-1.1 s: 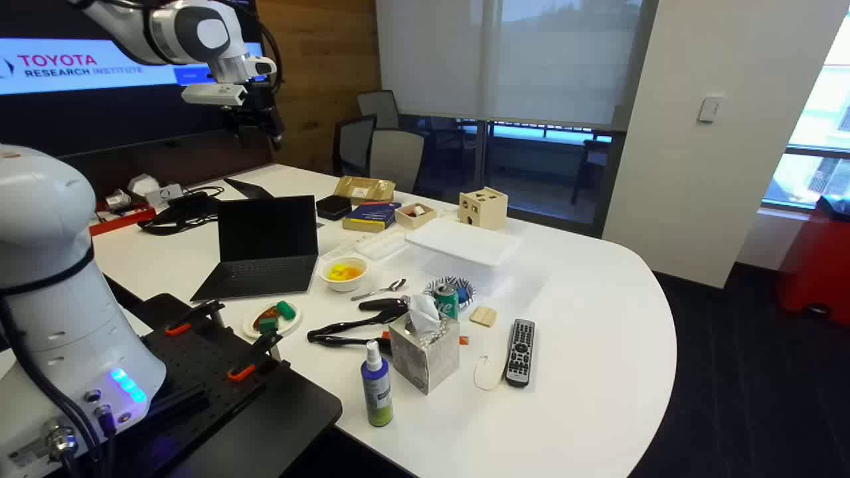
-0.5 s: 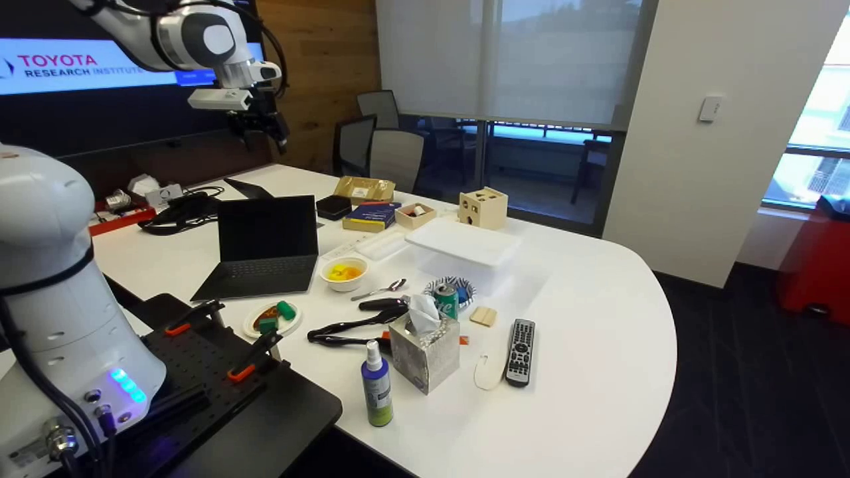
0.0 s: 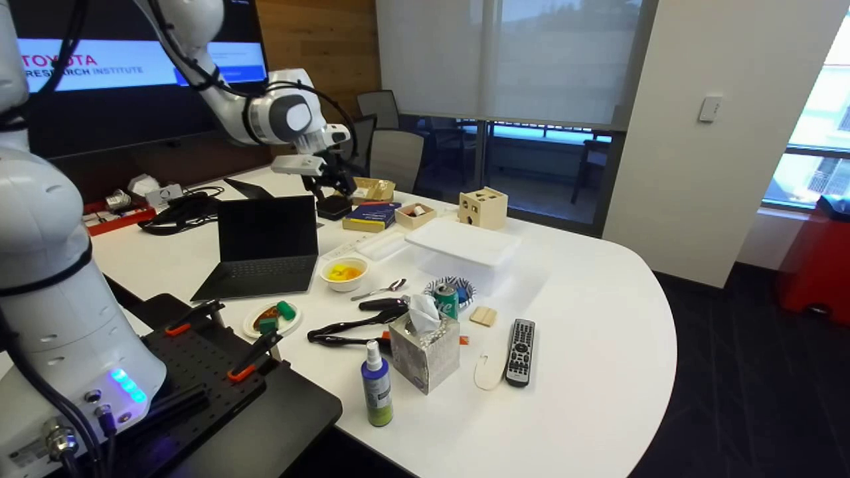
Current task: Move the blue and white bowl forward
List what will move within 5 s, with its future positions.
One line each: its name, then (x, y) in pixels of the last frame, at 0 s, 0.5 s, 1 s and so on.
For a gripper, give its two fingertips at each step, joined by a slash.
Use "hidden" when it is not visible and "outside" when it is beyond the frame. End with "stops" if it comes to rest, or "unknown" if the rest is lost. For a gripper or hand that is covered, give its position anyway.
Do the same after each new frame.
blue and white patterned bowl: (449, 293) (449, 293) (449, 293) (449, 293) (449, 293) (449, 293) (447, 293) (446, 292) (442, 291) (429, 289) (417, 286)
gripper: (350, 205)/(325, 202) (404, 247)/(381, 243) (421, 268)/(401, 262) (429, 284)/(411, 276) (432, 286)/(414, 278) (436, 292)/(419, 284) (436, 290)/(428, 286) (433, 286)/(431, 285) (433, 279)/(431, 278) (422, 270)/(420, 269) (411, 272)/(409, 272)

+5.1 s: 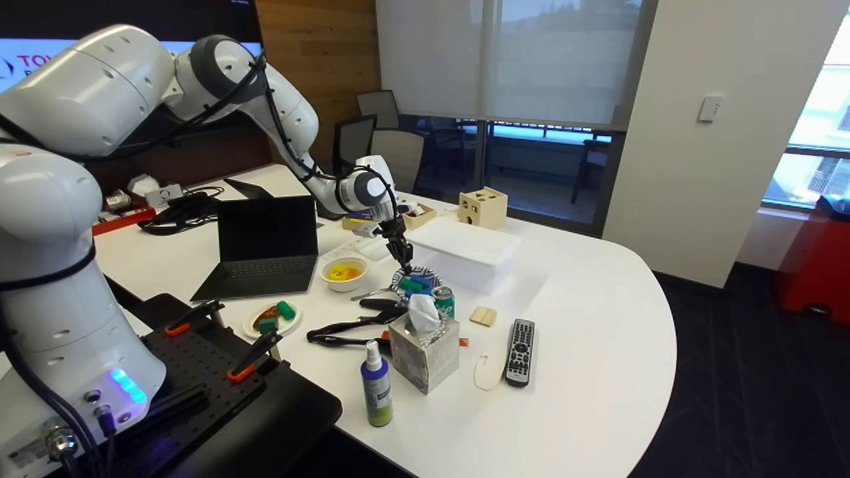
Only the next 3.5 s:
blue and white patterned bowl: (416, 285) (402, 285) (388, 285) (370, 293) (351, 302) (332, 310) stops
gripper: (410, 272)/(408, 271) (400, 268)/(399, 268) (385, 271)/(383, 271) (366, 275)/(366, 275) (343, 289)/(343, 288) (335, 294)/(335, 294) (344, 288)/(343, 284) (353, 273)/(349, 261)

